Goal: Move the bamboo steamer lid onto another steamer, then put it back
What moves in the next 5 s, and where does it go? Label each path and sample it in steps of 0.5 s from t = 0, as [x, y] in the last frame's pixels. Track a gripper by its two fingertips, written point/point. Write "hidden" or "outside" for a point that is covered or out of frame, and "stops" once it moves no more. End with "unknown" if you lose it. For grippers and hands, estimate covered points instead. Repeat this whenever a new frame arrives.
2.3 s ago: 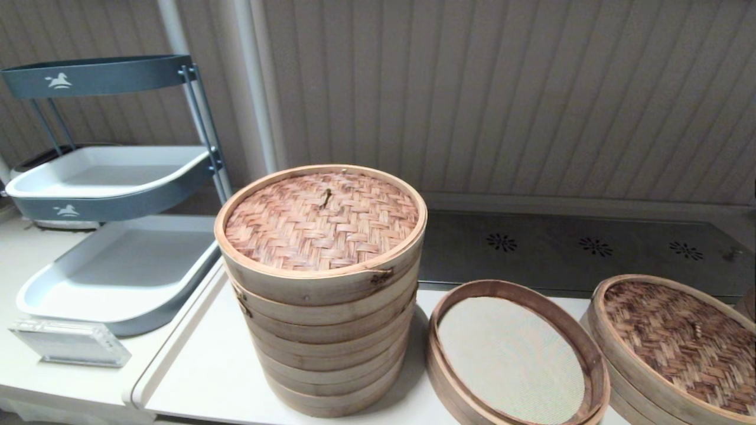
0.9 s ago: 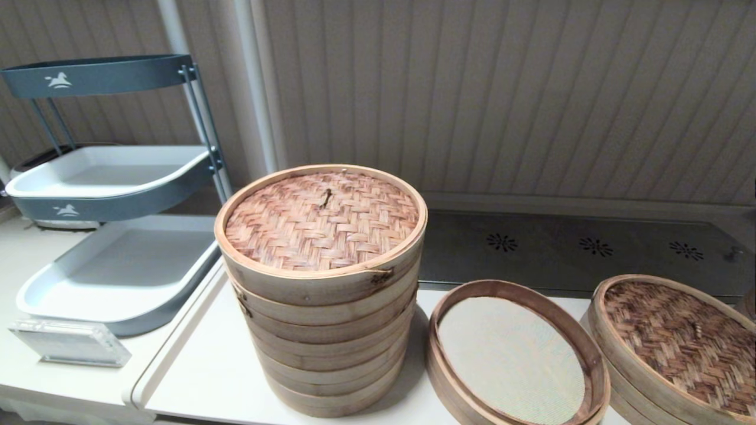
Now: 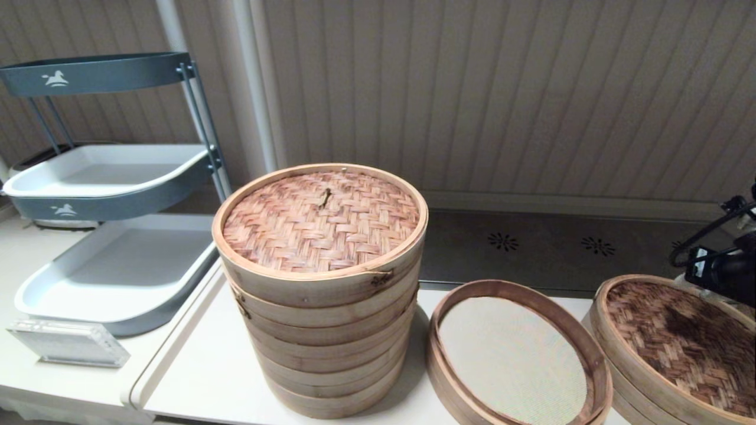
robot's right gripper: [682, 293]/[709, 303] [666, 302]/[725, 320] [673, 313]/[747, 334] [670, 317]/[749, 340] [666, 319]/[745, 342] [664, 322]/[744, 345] [663, 327]/[743, 350] [684, 337]/[721, 348] [701, 344]/[704, 345] [707, 333]/[710, 334] [712, 324]/[715, 325]

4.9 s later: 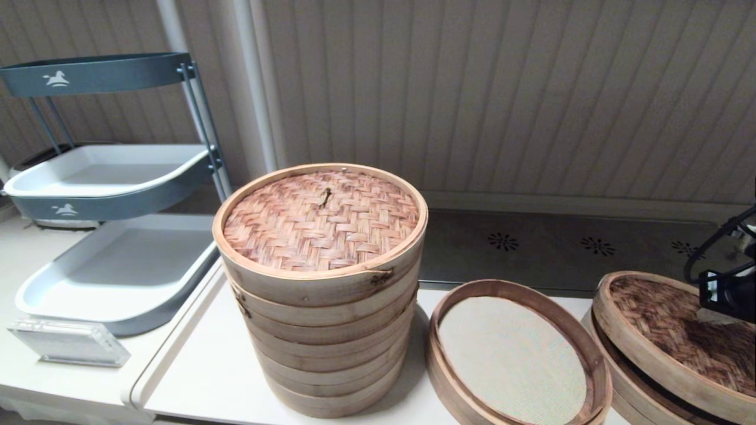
robot's right gripper: [710, 327]/[713, 328] [710, 319]/[713, 320] [690, 322]/[728, 332] [673, 327]/[738, 346] [665, 326]/[739, 347] [662, 328]/[740, 348] [679, 334]/[724, 345] [698, 342]/[702, 343] [701, 336]/[704, 337] [705, 330]/[709, 331] [708, 323]/[712, 324]

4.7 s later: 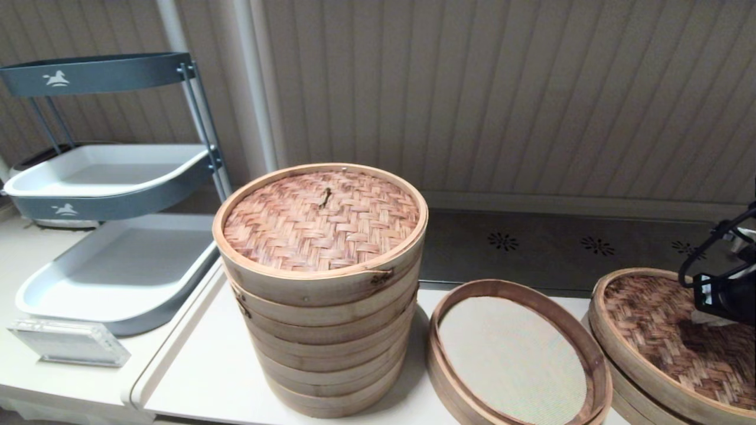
woven bamboo steamer lid: [693, 342] [694, 337] [688, 334] [665, 332] [638, 331] [604, 332] [576, 338] [557, 346] [547, 348] [541, 348] [536, 348]
robot's right gripper: [706, 328]/[709, 329] [710, 319]/[714, 320] [704, 313]/[708, 313] [681, 306]/[685, 307] [642, 301]/[646, 302] [606, 304]/[610, 304] [581, 309]/[584, 308] [561, 317]/[564, 316] [549, 320]/[552, 320] [543, 324]/[546, 324] [538, 327]/[541, 327]

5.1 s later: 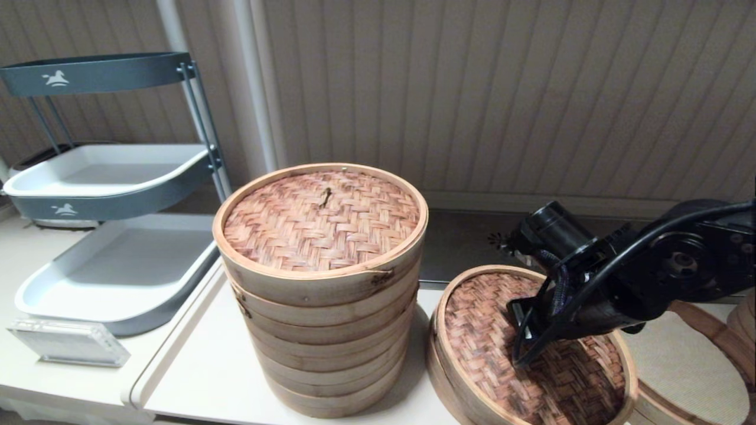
robot's right gripper: [538, 330]/[541, 329] [536, 325]/[539, 325] [534, 321]/[537, 320] [530, 323]/[533, 322] [529, 325]/[535, 324] [515, 323]/[559, 316] [558, 304]/[600, 300] [679, 311]/[682, 311] outside outside outside

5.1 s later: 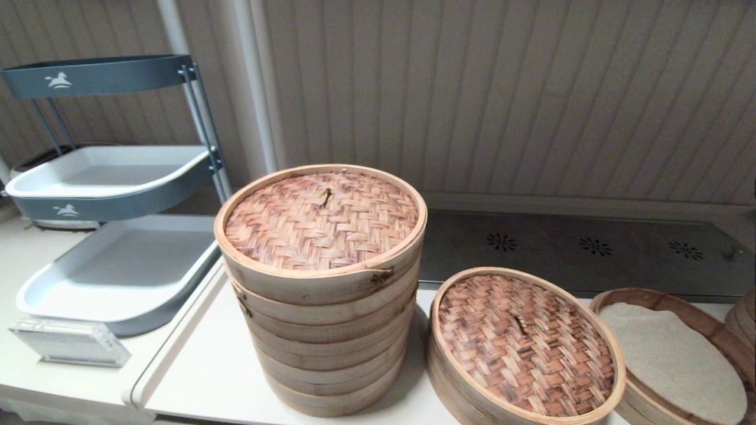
robot's right gripper: outside outside outside outside outside outside outside outside outside outside [678, 285]/[680, 285]

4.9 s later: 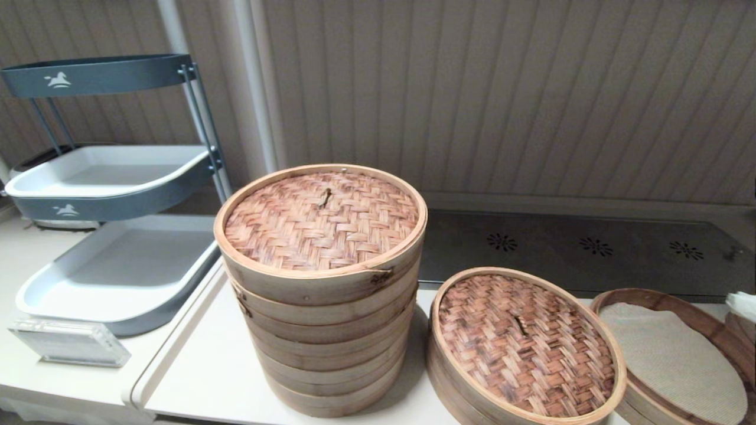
woven bamboo steamer lid: [528, 347] [528, 347] [528, 347] [528, 347] [528, 347] [528, 347] [528, 347] [527, 347] [529, 344] [534, 339] [537, 334]
robot's right gripper: [729, 306]/[731, 306] [559, 280]/[561, 280] [517, 307]/[550, 302] [508, 312]/[558, 304] [504, 321]/[559, 312] [506, 328]/[558, 318] [526, 325]/[530, 324] [520, 326]/[523, 326] [525, 313]/[528, 312] [531, 301]/[533, 300] [543, 301]/[545, 300]

